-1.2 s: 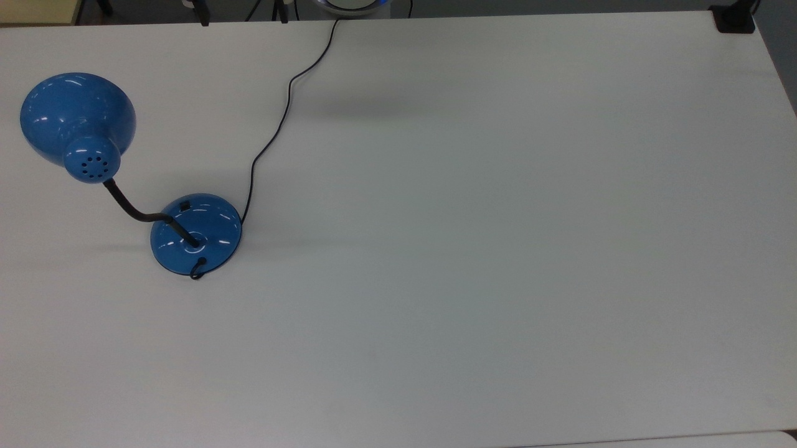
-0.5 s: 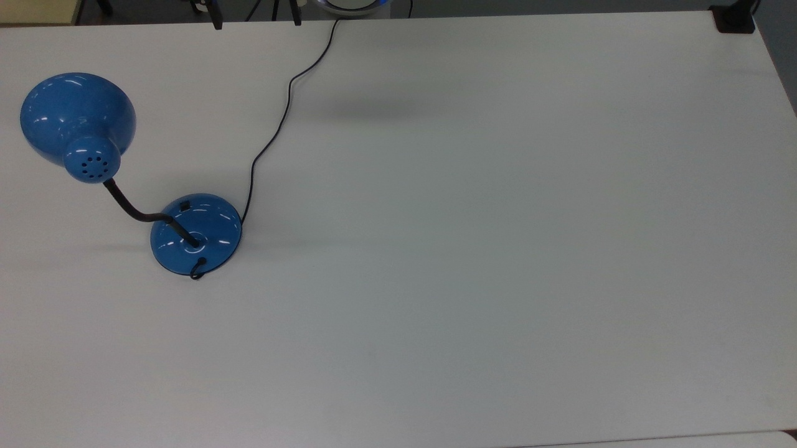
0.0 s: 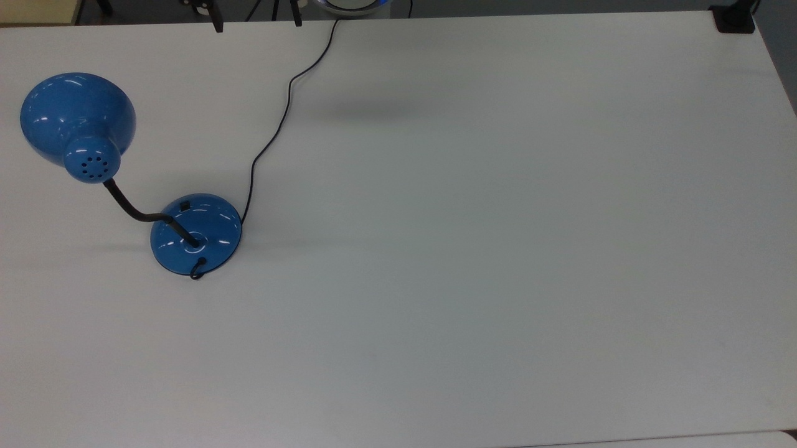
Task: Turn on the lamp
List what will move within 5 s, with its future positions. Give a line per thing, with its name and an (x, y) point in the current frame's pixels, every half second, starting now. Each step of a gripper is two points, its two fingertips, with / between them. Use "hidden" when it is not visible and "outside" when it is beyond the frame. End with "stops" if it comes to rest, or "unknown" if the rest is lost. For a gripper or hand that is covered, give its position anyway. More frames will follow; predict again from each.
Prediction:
gripper: (223, 27)/(293, 21) (206, 47)/(268, 31) (204, 78)/(219, 74) (192, 144)/(193, 144) (180, 191)/(180, 191) (173, 202)/(173, 202) (176, 207)/(176, 207) (176, 211)/(176, 211) (178, 212)/(178, 212) (202, 204)/(202, 204) (229, 138)/(231, 138)

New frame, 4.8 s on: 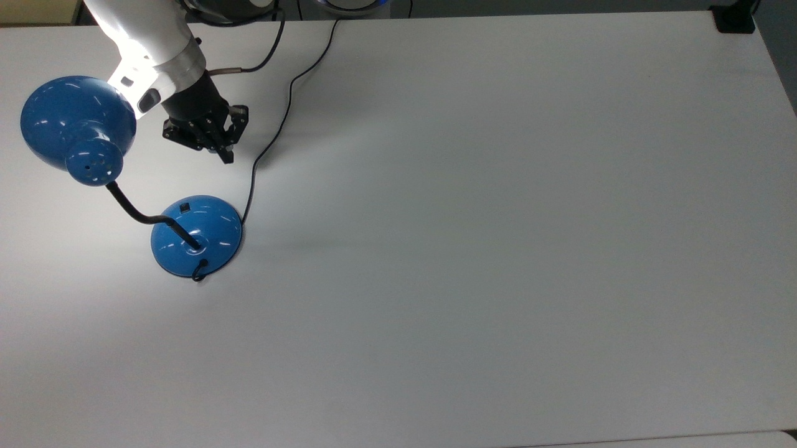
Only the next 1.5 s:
gripper: (227, 163)/(228, 163) (220, 63)/(238, 58) (212, 13)/(276, 7) (208, 18)/(277, 20)

